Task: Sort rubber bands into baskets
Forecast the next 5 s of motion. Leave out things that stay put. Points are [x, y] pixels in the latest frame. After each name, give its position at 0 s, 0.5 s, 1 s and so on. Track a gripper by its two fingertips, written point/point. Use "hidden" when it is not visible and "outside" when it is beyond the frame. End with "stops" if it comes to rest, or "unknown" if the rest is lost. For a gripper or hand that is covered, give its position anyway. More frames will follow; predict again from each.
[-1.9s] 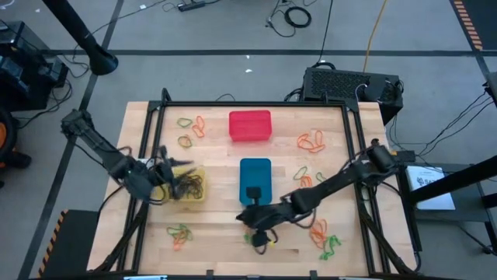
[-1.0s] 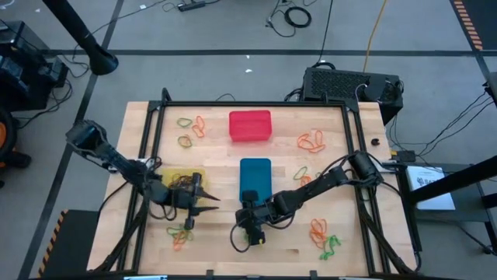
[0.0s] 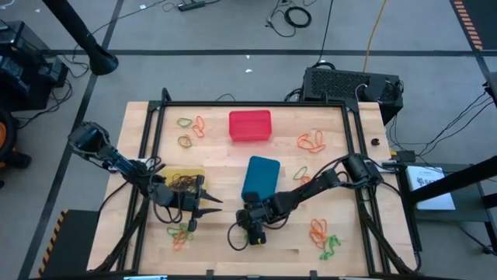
green rubber band: hidden hidden hidden [252, 221] [262, 187] [257, 189] [254, 190] [252, 191] stops
robot's right gripper: [244, 226]/[244, 217] [242, 222]/[242, 222] [248, 225]/[248, 225] [253, 196]/[253, 196] [258, 176]/[258, 175] [259, 177]/[259, 170] [285, 160]/[289, 155] [284, 162]/[284, 162] [276, 160]/[276, 160] [294, 138]/[294, 138] [306, 143]/[306, 143]

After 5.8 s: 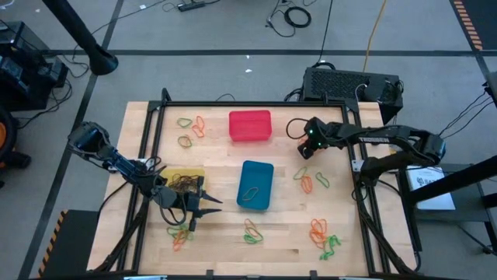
orange rubber band: [306, 144] [305, 143] hidden hidden [258, 195] [251, 186] stops
robot's left gripper: [223, 203]/[222, 210] [223, 203]/[222, 210] [223, 202]/[222, 209] [224, 200]/[223, 206] [223, 175]/[225, 182] stops
robot's right gripper: [308, 143]/[312, 140] [311, 143]/[312, 142] [319, 138]/[319, 138] [283, 159]/[283, 159] [258, 185]/[258, 185] [254, 181]/[255, 178] [266, 203]/[267, 197] [302, 233]/[302, 227] [316, 227]/[319, 222] [316, 233]/[318, 227] [316, 233]/[318, 228]

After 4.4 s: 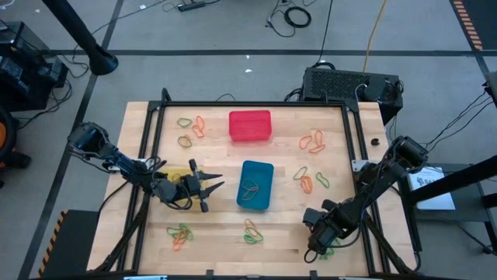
robot's right gripper: [316, 232]/[318, 227] [316, 233]/[318, 228] [314, 232]/[316, 228] [318, 228]/[319, 225] [318, 225]/[318, 225] [317, 221]/[317, 221] [313, 221]/[314, 219] [310, 221]/[310, 219] [304, 223]/[306, 217] [306, 224]/[307, 217] [305, 218]/[305, 217]

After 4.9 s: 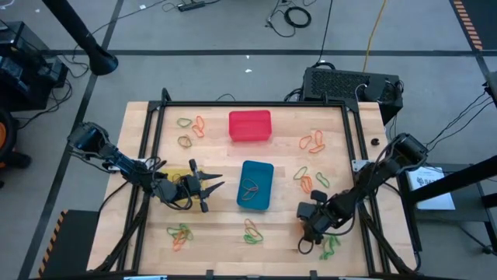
orange rubber band: hidden hidden hidden [313, 232] hidden hidden [307, 230] [307, 230] hidden hidden [258, 191]
robot's right gripper: [306, 220]/[306, 217] [305, 219]/[305, 219] [293, 218]/[293, 218] [310, 223]/[310, 223] [311, 224]/[311, 222] [306, 224]/[307, 221] [306, 224]/[308, 217] [308, 224]/[310, 215] [309, 221]/[309, 220] [301, 221]/[301, 221] [261, 188]/[261, 188]

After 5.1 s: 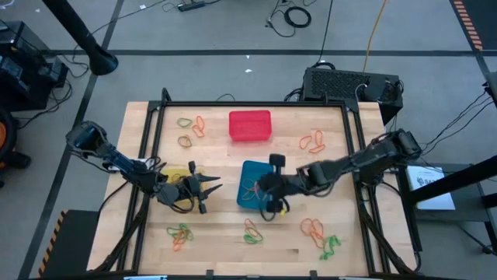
robot's left gripper: [221, 178]/[222, 185] [208, 178]/[209, 184] [207, 173]/[209, 179] [207, 173]/[209, 179] [202, 160]/[205, 165] [194, 148]/[198, 153] [184, 140]/[189, 144] stops
robot's right gripper: [258, 182]/[258, 182] [255, 176]/[255, 176] [255, 178]/[256, 174] [244, 193]/[245, 184] [217, 232]/[214, 224] [189, 242]/[186, 234] [184, 245]/[181, 238] [184, 244]/[181, 237] [185, 234]/[183, 227] [184, 230]/[183, 225] [181, 228]/[180, 225]

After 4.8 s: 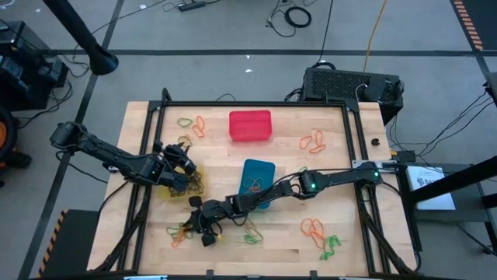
orange rubber band: [179, 240] [178, 239] [178, 239] [178, 239] [181, 238] [185, 237] [188, 236] stops
robot's right gripper: [183, 229]/[182, 225] [182, 228]/[182, 225] [185, 231]/[182, 222] [186, 228]/[184, 222] [182, 224]/[182, 223] [183, 223]/[183, 222] [197, 226]/[196, 222] [196, 232]/[193, 223] [195, 224]/[194, 219] [191, 222]/[191, 222] [189, 225]/[188, 223]

